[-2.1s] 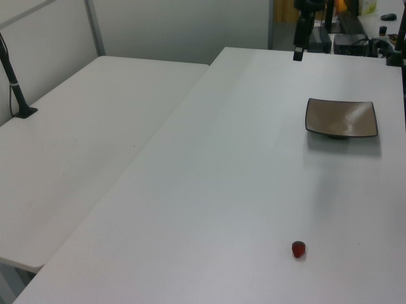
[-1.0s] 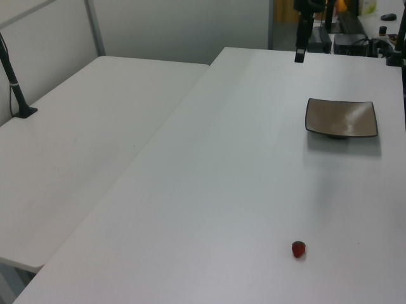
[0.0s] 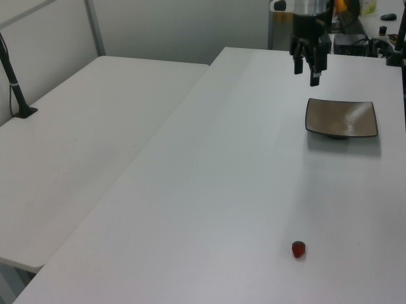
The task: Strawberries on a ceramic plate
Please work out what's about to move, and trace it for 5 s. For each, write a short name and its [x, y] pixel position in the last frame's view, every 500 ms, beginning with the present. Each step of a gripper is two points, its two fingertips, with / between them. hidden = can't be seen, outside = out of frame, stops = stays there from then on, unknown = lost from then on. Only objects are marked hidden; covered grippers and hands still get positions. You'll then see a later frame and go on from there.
red strawberry: [299, 250] [299, 250] [299, 250] [299, 250] [299, 250] [299, 250] [299, 250] [299, 250] [299, 250] [299, 250] [295, 222]
gripper: [299, 75]/[314, 86] [303, 89]/[319, 101] [316, 119]/[332, 137] [317, 156]/[330, 177] [309, 195]/[318, 217] [306, 220]/[317, 245] [300, 231]/[311, 257] [297, 237]/[308, 261] [297, 243]/[305, 261] [298, 249]/[303, 258] [295, 238]/[299, 247]

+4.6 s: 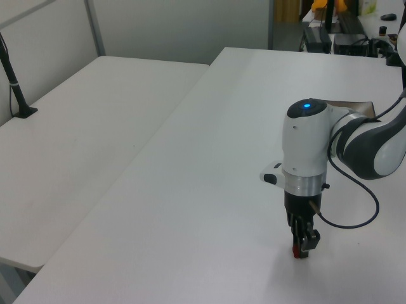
red strawberry: [299, 250] [294, 212] [300, 148] [308, 95] [317, 72] [327, 81] [331, 105] [334, 123] [336, 126] stops
gripper: [298, 248]/[303, 257] [293, 220]/[298, 229] [293, 142]/[295, 150] [311, 90]/[314, 95] [317, 70]/[319, 74] [331, 78]/[332, 82] [333, 106]/[334, 109] [335, 123]/[337, 126] [336, 117]/[339, 126] [324, 75]/[325, 84] [311, 40]/[307, 50]

